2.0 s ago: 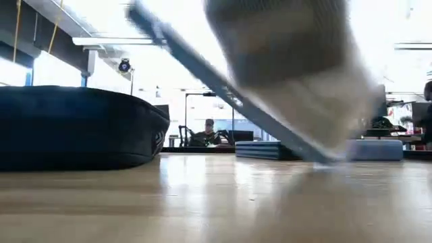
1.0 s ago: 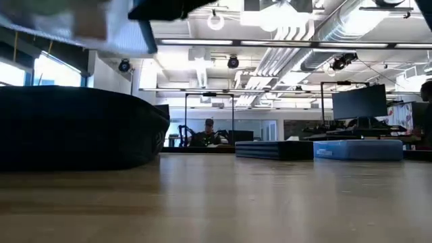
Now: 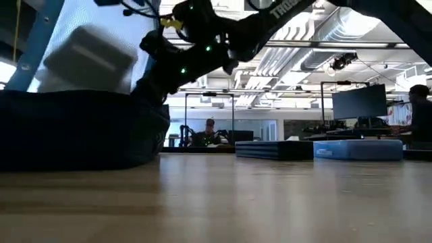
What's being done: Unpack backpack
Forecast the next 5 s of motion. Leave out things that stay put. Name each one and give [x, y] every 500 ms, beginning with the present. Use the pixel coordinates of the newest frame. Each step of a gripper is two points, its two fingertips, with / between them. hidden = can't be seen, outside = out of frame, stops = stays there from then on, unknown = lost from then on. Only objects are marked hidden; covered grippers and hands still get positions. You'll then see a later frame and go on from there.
dark blue backpack: [77, 130] [82, 131] [85, 132] [83, 133] [95, 142] [111, 150] [125, 153] [157, 148] [187, 145] [203, 145] [203, 146]
white mesh pouch with blue trim: [81, 54] [96, 63] [75, 56] [70, 52] [64, 62] [64, 69] [70, 72] [83, 80] [107, 89] [130, 96] [137, 105]
left gripper: outside [141, 24]/[137, 20] [134, 16]/[130, 12] outside outside outside outside [51, 61]/[44, 61] [56, 74]/[47, 75] [66, 93]/[52, 96] [74, 101]/[61, 104]
right gripper: [125, 118]/[132, 122] [146, 137]/[155, 140] [146, 142]/[157, 144] [140, 131]/[150, 134] [147, 146]/[160, 148] [160, 156]/[174, 157] [177, 157]/[190, 158] [202, 142]/[214, 143] [222, 126]/[233, 128] [236, 118]/[245, 123] [249, 115]/[264, 128]

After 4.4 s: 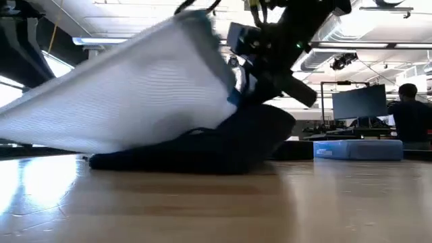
dark blue backpack: [203, 144] [203, 146] [203, 148] [192, 144] [179, 143] [223, 137] [232, 142] [236, 143] [236, 142] [235, 142] [226, 140]
white mesh pouch with blue trim: [128, 95] [135, 103] [142, 111] [127, 119] [135, 100] [162, 61] [186, 61] [206, 57] [193, 54] [173, 59] [172, 68]
left gripper: [64, 91]/[51, 95] [73, 100]/[59, 102] [81, 108]/[68, 110] [97, 111]/[86, 112] [86, 68]/[80, 69] [95, 95]/[93, 89] [129, 129]/[123, 129] [169, 130]/[157, 133] outside outside [179, 30]/[175, 26]
right gripper: [233, 118]/[242, 122] [246, 115]/[261, 127] [259, 112]/[279, 133] [225, 109]/[244, 129] [204, 87]/[209, 82] [223, 29]/[226, 24] [238, 19]/[241, 14] outside outside [145, 1]/[152, 0] [206, 47]/[209, 42]

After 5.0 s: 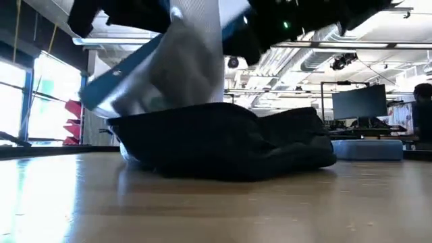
dark blue backpack: [226, 140] [240, 142] [230, 143] [226, 144] [237, 146] stops
white mesh pouch with blue trim: [172, 68] [204, 81] [219, 99] [234, 113] [244, 111] [248, 109] [255, 114] [260, 118] [260, 119] [260, 120] [265, 120]
left gripper: [179, 30]/[175, 26] [185, 55]/[184, 49] [184, 64]/[185, 56] [181, 67]/[184, 59] [178, 89]/[182, 82] [175, 107]/[186, 101] [168, 117]/[180, 111] [171, 119]/[181, 113] [182, 116]/[192, 109] [193, 112]/[204, 105] [211, 102]/[217, 99]
right gripper: [206, 47]/[209, 42] [234, 57]/[238, 53] [257, 102]/[263, 103] [278, 138]/[287, 144] [294, 98]/[311, 112] [303, 67]/[324, 87] [317, 40]/[336, 54] [323, 25]/[341, 32] [320, 22]/[338, 25] [317, 18]/[335, 19] [275, 49]/[282, 52]

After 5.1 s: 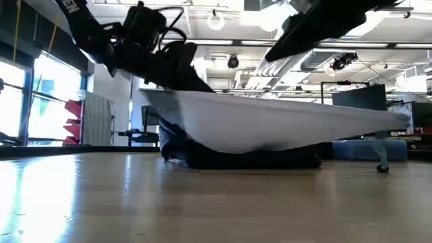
dark blue backpack: [239, 147] [264, 137] [271, 133] [239, 127] [222, 126] [214, 128] [204, 131] [217, 127] [225, 126] [226, 125] [207, 122]
white mesh pouch with blue trim: [267, 120] [327, 124] [351, 124] [334, 124] [314, 129] [293, 135] [271, 139] [318, 139] [336, 139] [337, 140] [301, 135]
left gripper: [215, 100]/[219, 97] [260, 99]/[264, 94] [281, 99]/[286, 93] [262, 106]/[268, 100] [253, 112]/[259, 106] [249, 117]/[258, 111] [244, 119]/[254, 112] [228, 77]/[232, 70] [220, 65]/[222, 58] [218, 66]/[220, 60] [213, 74]/[216, 67]
right gripper: [265, 57]/[269, 61] [268, 84]/[285, 82] [358, 101]/[398, 101] [302, 123]/[324, 125] [273, 133]/[285, 137] [260, 137]/[271, 140] [240, 138]/[248, 142] [230, 94]/[236, 99] [315, 72]/[320, 77] [367, 124]/[384, 128] [336, 131]/[354, 135]

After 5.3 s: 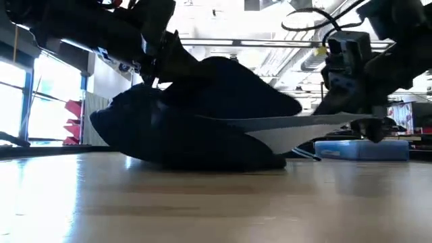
dark blue backpack: [192, 120] [181, 115] [184, 110] [184, 109] [184, 106] [189, 108] [189, 108] [203, 107] [203, 109] [203, 111] [199, 114]
white mesh pouch with blue trim: [273, 132] [226, 95] [254, 99] [273, 102] [315, 119] [334, 120] [334, 120] [351, 125] [348, 125] [345, 125] [344, 125]
left gripper: [211, 80]/[213, 72] [196, 73]/[198, 65] [200, 58]/[203, 48] [201, 44]/[204, 33] [176, 33]/[179, 24] [178, 35]/[180, 27] [178, 35]/[180, 27] outside outside [159, 78]/[159, 44] [152, 61]/[152, 39]
right gripper: [307, 125]/[323, 130] [251, 39]/[250, 45] [258, 58]/[256, 63] [280, 68]/[283, 74] [324, 101]/[332, 108] outside [283, 51]/[292, 80] [243, 51]/[246, 61] outside outside outside

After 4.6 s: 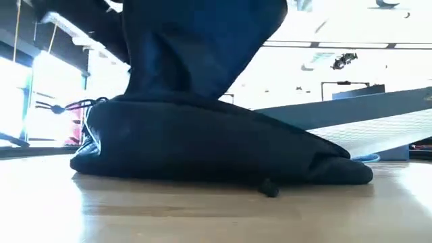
dark blue backpack: [203, 111] [198, 114] [196, 124] [186, 128] [173, 131] [165, 133] [165, 135] [164, 135] [169, 139] [169, 137] [171, 141]
white mesh pouch with blue trim: [344, 125] [344, 125] [344, 124] [324, 118] [324, 118] [324, 118] [324, 118] [320, 117] [299, 131] [280, 132] [284, 132]
left gripper: [159, 78]/[159, 44] [150, 57]/[150, 38] [111, 17]/[111, 8] outside outside [115, 65]/[121, 57] [111, 77]/[117, 71] [113, 79]/[119, 73] [120, 103]/[125, 97] [116, 91]/[124, 83] [114, 96]/[121, 89]
right gripper: outside outside [118, 20]/[121, 27] [101, 44]/[105, 51] [119, 45]/[124, 49] [165, 40]/[169, 43] [241, 61]/[245, 65] [277, 118]/[287, 122] [274, 136]/[285, 139] [277, 144]/[288, 147] [268, 118]/[277, 121]

